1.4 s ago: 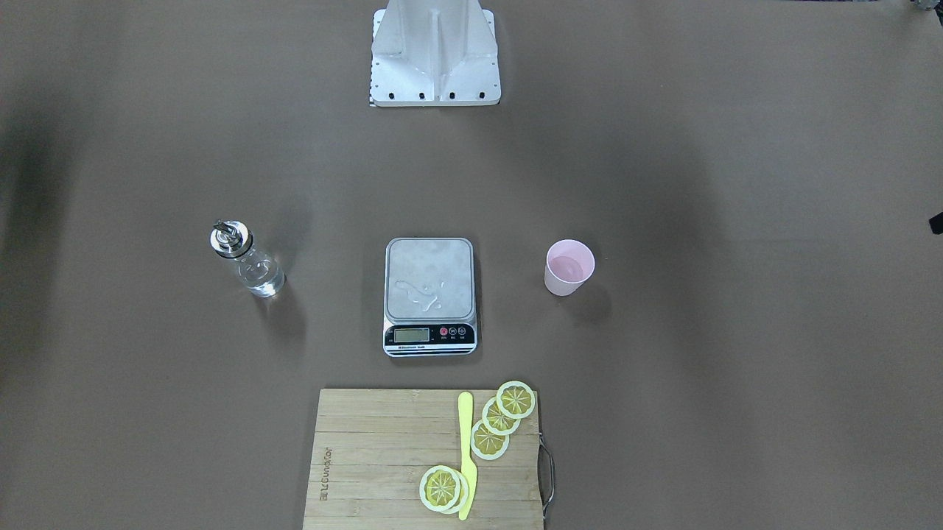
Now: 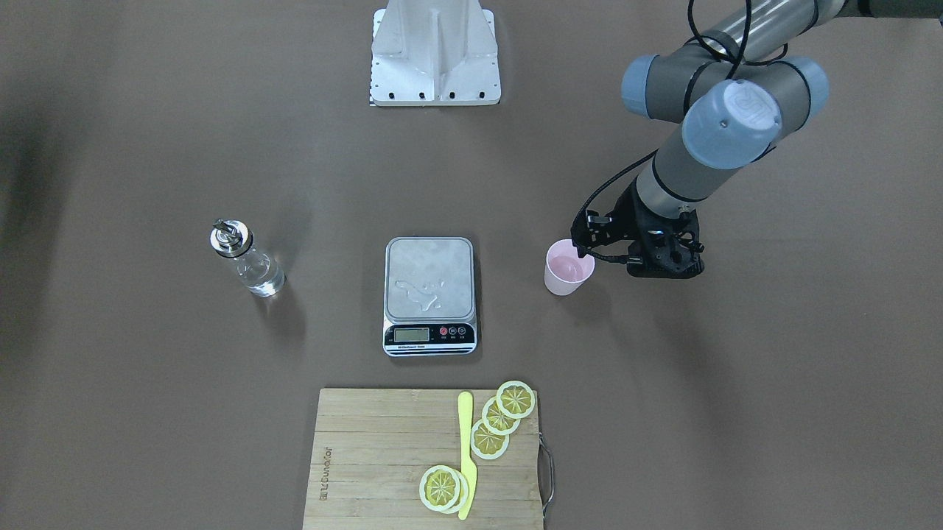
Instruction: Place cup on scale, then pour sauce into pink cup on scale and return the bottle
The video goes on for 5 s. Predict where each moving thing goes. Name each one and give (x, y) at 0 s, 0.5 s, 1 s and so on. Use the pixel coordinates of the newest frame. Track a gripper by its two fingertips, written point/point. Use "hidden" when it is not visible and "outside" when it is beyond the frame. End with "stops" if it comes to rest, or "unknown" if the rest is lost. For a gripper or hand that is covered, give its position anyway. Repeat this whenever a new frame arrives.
pink cup: (569, 268) (569, 268) (566, 266) (563, 265) (547, 262) (508, 259) (476, 258) (445, 259) (428, 259) stops
robot's left gripper: (630, 255)/(581, 253) (612, 255)/(575, 252) (601, 268)/(571, 265) (586, 268)/(583, 268) (576, 260)/(575, 260) (535, 248)/(534, 248) (487, 252)/(486, 252) (456, 249)/(454, 249) (449, 251)/(448, 251) (449, 252)/(447, 252) (474, 245)/(428, 249)

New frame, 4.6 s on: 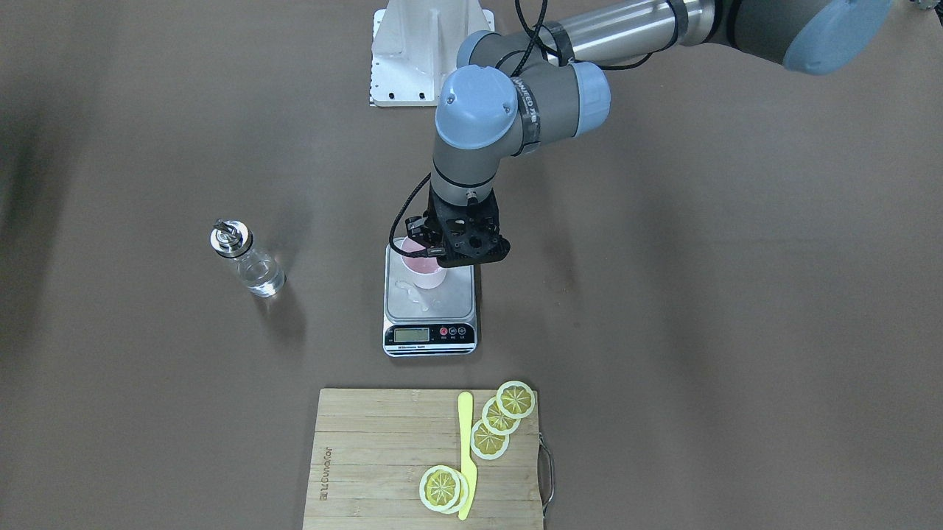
robot's left gripper: (451, 253)/(446, 254) (481, 239)/(428, 242) (533, 234)/(475, 234) (623, 241)/(561, 239) (683, 253)/(618, 249) (765, 267)/(698, 259) (819, 274)/(750, 259) (826, 274)/(757, 260) (828, 274)/(759, 260) stops
robot's right gripper: outside outside outside outside (25, 218)/outside (85, 207)/(22, 250) (129, 219)/(68, 262) (184, 225)/(133, 268) (223, 232)/(176, 273) (241, 236)/(200, 270) (249, 234)/(211, 265)

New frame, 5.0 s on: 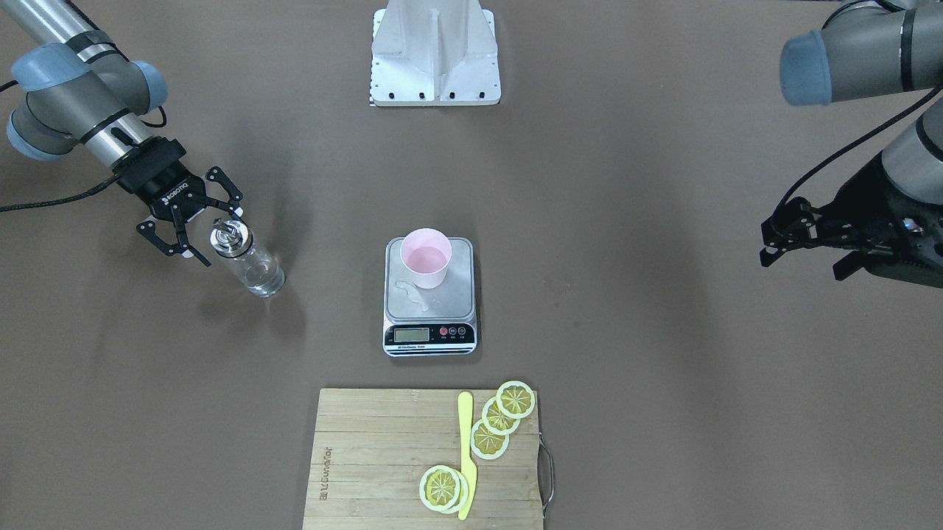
robot's left gripper: (834, 275)/(764, 262) (833, 275)/(764, 261) (833, 276)/(764, 262) (833, 276)/(763, 262) (833, 276)/(763, 262) (833, 276)/(763, 262) (832, 276)/(763, 262) (833, 276)/(763, 262) (833, 276)/(764, 262) (879, 284)/(807, 266) outside/(881, 263)
robot's right gripper: (250, 234)/(211, 265) (261, 235)/(219, 266) (269, 230)/(222, 265) (278, 237)/(233, 271) (278, 242)/(233, 277) (279, 249)/(232, 283) (279, 254)/(233, 288) (273, 267)/(240, 291) (278, 274)/(243, 298) (299, 287)/(261, 310) (301, 274)/(260, 295)

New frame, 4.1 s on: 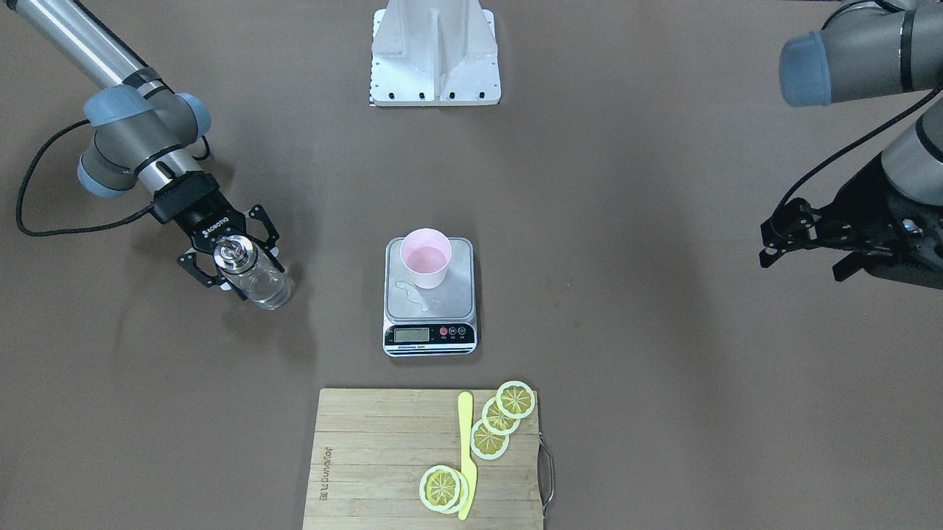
glass bottle with metal spout: (253, 274) (260, 264) (267, 254) (274, 244) (282, 240) (291, 237) (301, 242) (311, 252) (320, 261) stops
robot's left gripper: (834, 276)/(764, 262) (888, 285)/(815, 266) outside/(889, 261) outside outside outside stops
robot's right gripper: (279, 276)/(245, 300) (300, 287)/(262, 309) (299, 273)/(258, 293) (285, 253)/(243, 268) (284, 247)/(250, 257) (285, 241)/(260, 248) (288, 253)/(268, 259) (300, 265)/(284, 271) (305, 271)/(292, 276) stops

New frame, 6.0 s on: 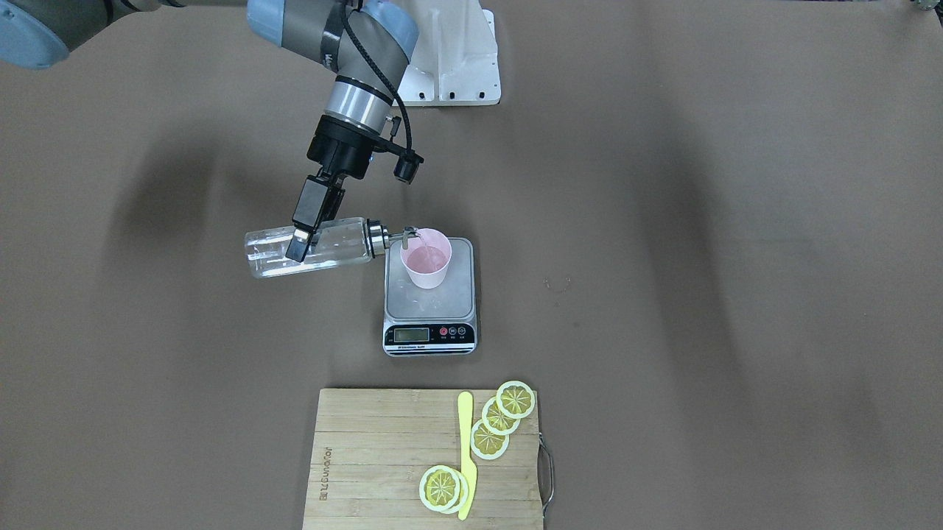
glass bottle with metal spout: (317, 246) (313, 241) (306, 229) (298, 216) (285, 233) (272, 253) (249, 277) stops
robot's right gripper: (303, 258)/(292, 260) (300, 251)/(287, 252) (297, 226)/(269, 228) (309, 226)/(265, 235) (313, 235)/(264, 250) (302, 264)/(257, 280) (276, 285)/(234, 303) (266, 287)/(225, 304) (270, 282)/(231, 298) (271, 282)/(231, 298) (277, 275)/(226, 296)

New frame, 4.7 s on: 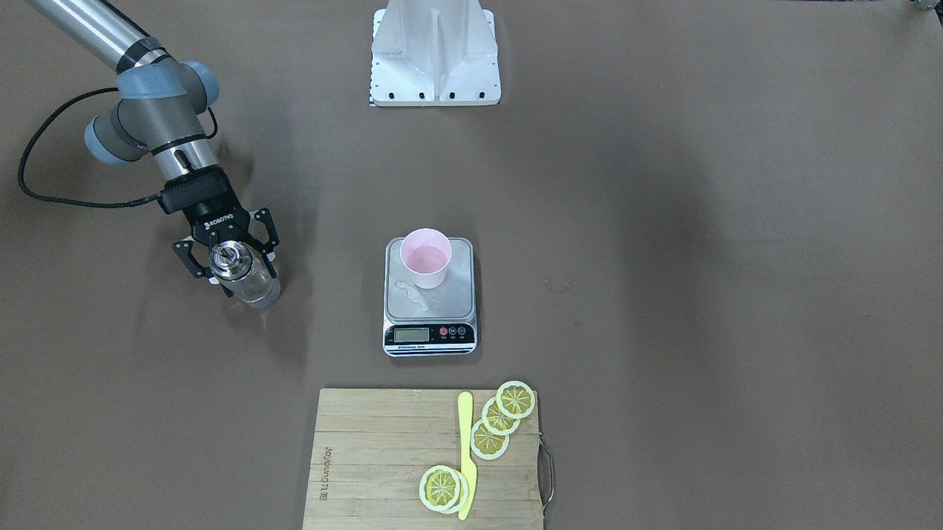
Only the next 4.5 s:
robot's right gripper: (272, 281)/(231, 298) (278, 270)/(221, 294) (265, 262)/(208, 286) (255, 247)/(199, 270) (220, 224)/(163, 247) (148, 241)/(87, 262) (11, 285)/outside outside outside outside

